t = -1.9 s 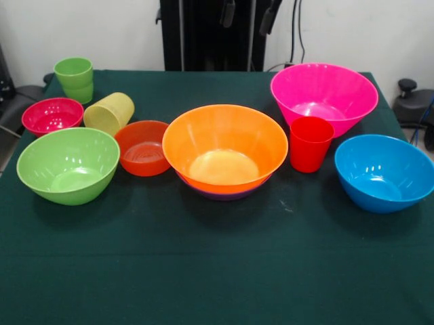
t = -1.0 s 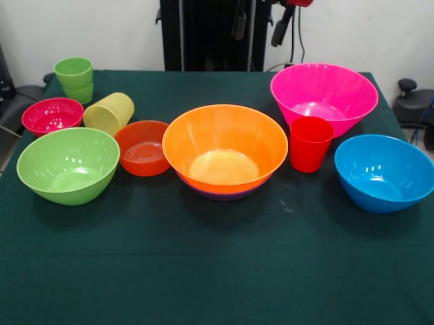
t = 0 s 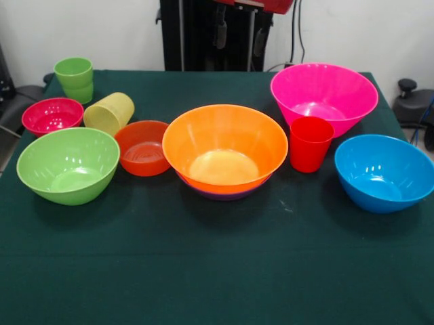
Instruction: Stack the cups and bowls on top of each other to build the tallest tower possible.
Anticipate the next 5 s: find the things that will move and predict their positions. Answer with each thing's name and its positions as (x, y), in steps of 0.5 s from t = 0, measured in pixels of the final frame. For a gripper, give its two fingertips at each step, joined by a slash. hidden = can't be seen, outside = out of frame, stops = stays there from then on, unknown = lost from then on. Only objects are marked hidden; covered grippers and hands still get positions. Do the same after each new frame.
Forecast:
gripper: (256, 55)/(227, 49) (255, 55)/(225, 49) (259, 57)/(229, 52) (274, 56)/(244, 51) (291, 54)/(261, 50) (296, 56)/(267, 52) (297, 73)/(269, 70) (295, 83)/(267, 80) (291, 85)/(265, 82) (287, 85)/(261, 82) (286, 93)/(260, 91)

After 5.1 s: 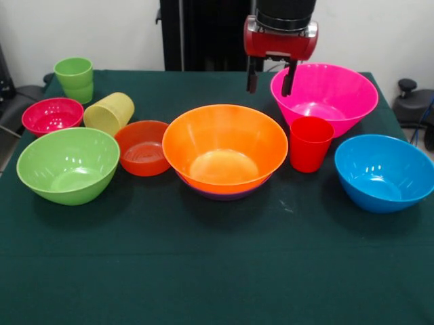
gripper: (285, 95)/(259, 93) (279, 99)/(255, 96) (279, 98)/(255, 95) (283, 94)/(259, 91) (280, 92)/(258, 88) (278, 104)/(255, 100) (263, 115)/(242, 111) (261, 115)/(240, 111) (255, 99)/(233, 95) (257, 71)/(234, 65) (261, 62)/(236, 56)

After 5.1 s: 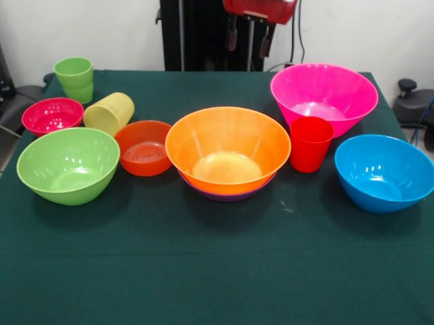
gripper: (262, 57)/(237, 51) (268, 26)/(244, 20) (269, 11)/(246, 6) (283, 26)/(259, 22) (303, 31)/(281, 28) (299, 44)/(277, 41) (292, 72)/(271, 70) (283, 84)/(263, 81) (275, 86)/(256, 83) (275, 91)/(256, 87) (284, 96)/(265, 92)

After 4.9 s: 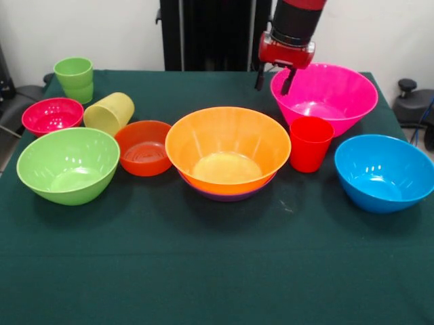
pink bowl: (324, 99) (324, 99) (318, 97) (315, 97) (315, 97) (313, 97) (312, 97) (312, 97) (312, 97) (312, 96) (311, 91)
gripper: (283, 94)/(264, 91) (283, 97)/(264, 93) (275, 98)/(256, 94) (271, 99)/(252, 94) (272, 99)/(252, 94) (267, 96)/(261, 95) (267, 96)/(261, 94) (267, 96)/(261, 94) (267, 96)/(261, 95) (267, 93)/(261, 92) (269, 76)/(267, 76)

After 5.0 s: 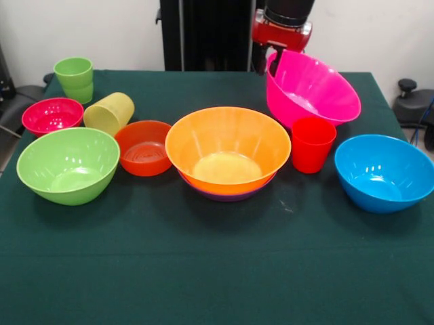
pink bowl: (311, 91) (304, 88) (306, 95) (309, 86) (312, 75) (315, 70) (317, 71) (317, 71) (313, 72) (300, 77) (294, 82)
red cup: (313, 144) (313, 144) (313, 151) (297, 183) stops
gripper: (270, 76)/(267, 75) (272, 67)/(272, 67) (274, 66)/(274, 66) (276, 58)/(276, 58) (279, 46)/(279, 46) (281, 40)/(281, 40) (282, 39)/(282, 39) (280, 39)/(280, 39) (274, 40)/(274, 40) (260, 44)/(260, 44) (252, 47)/(252, 47)

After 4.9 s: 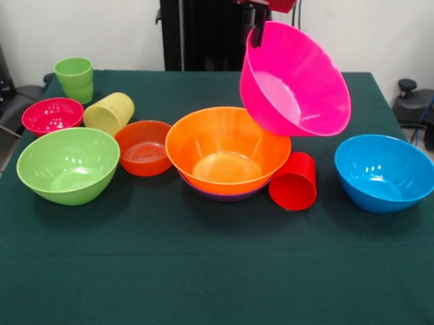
pink bowl: (294, 81) (293, 87) (290, 91) (286, 94) (282, 98) (277, 101) (274, 104) (272, 111) (260, 115) (251, 117) (254, 118)
gripper: (254, 46)/(254, 46) (251, 51)/(251, 51) (249, 59)/(249, 59) (241, 61)/(241, 61) (238, 63)/(238, 63) (231, 65)/(231, 65) (228, 66)/(228, 66) (227, 75)/(227, 75) (214, 79)/(214, 79) (205, 81)/(205, 81) (207, 82)/(207, 82)

